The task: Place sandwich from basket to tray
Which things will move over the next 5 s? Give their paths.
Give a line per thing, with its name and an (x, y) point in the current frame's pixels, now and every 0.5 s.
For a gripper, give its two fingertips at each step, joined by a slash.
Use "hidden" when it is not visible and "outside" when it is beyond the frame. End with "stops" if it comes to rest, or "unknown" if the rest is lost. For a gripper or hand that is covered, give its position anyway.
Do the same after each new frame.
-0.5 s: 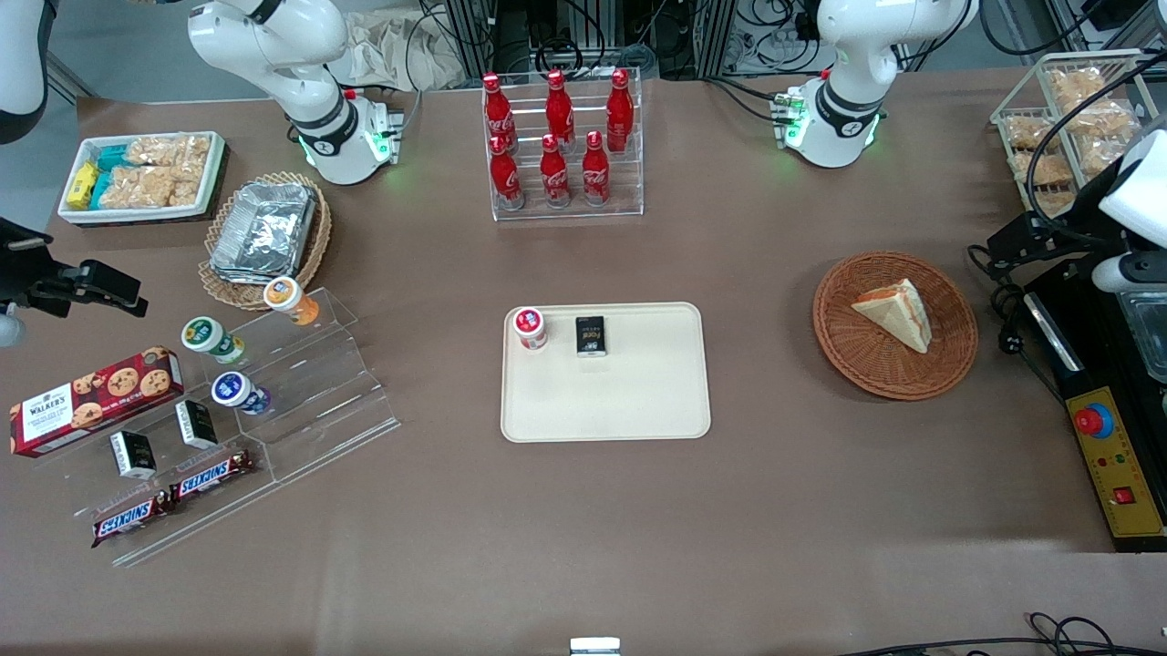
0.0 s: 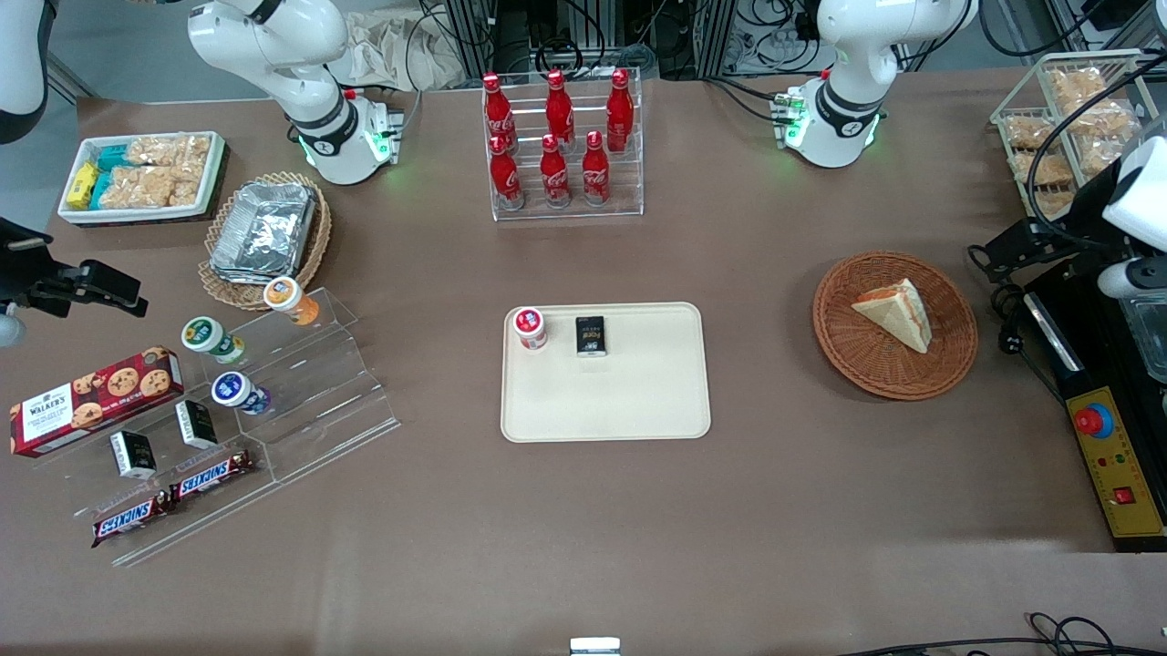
triangular sandwich: (895, 313) (895, 313) (895, 313) (895, 313) (895, 313) (895, 315) (907, 320) (908, 316) (856, 316) (766, 340) (690, 363)
gripper: (990, 279)/(1066, 272) (962, 294)/(1018, 264) (930, 304)/(969, 269) (904, 318)/(938, 285) (889, 319)/(920, 288) (884, 323)/(908, 296) (898, 326)/(908, 314) (934, 304)/(944, 297) (836, 285)/(850, 282) (733, 318)/(746, 319) (687, 344)/(698, 346)

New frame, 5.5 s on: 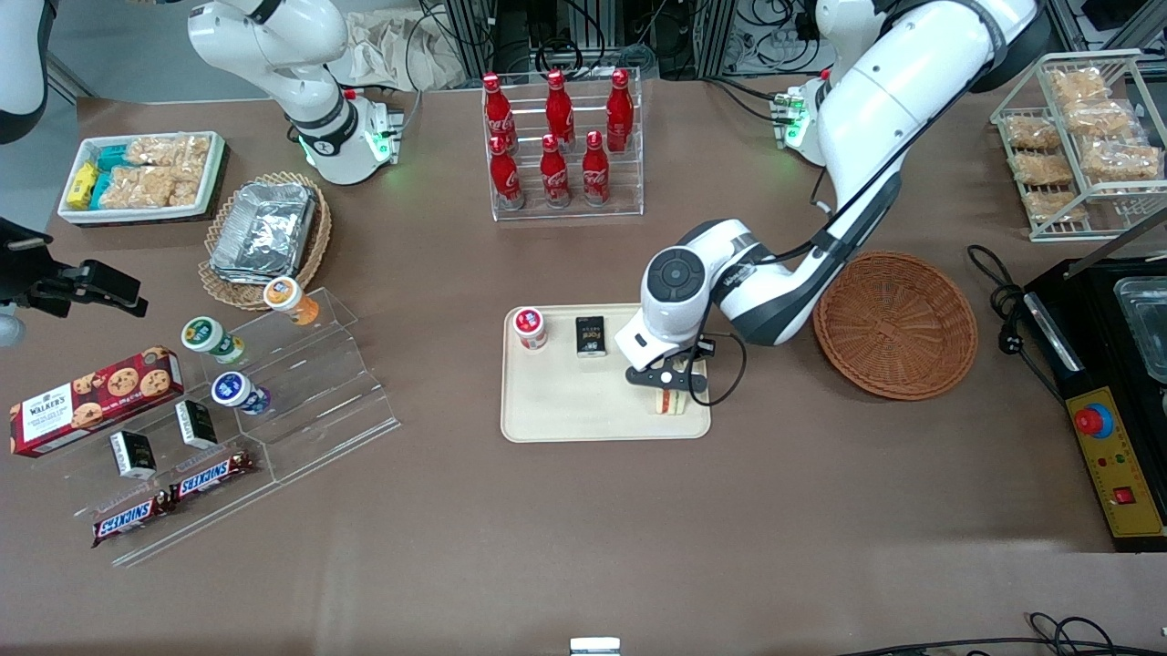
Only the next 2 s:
gripper: (666, 359)/(677, 360) (656, 364)/(688, 367) (689, 366)/(745, 360) (795, 326)/(862, 315) (961, 277)/(1036, 271)

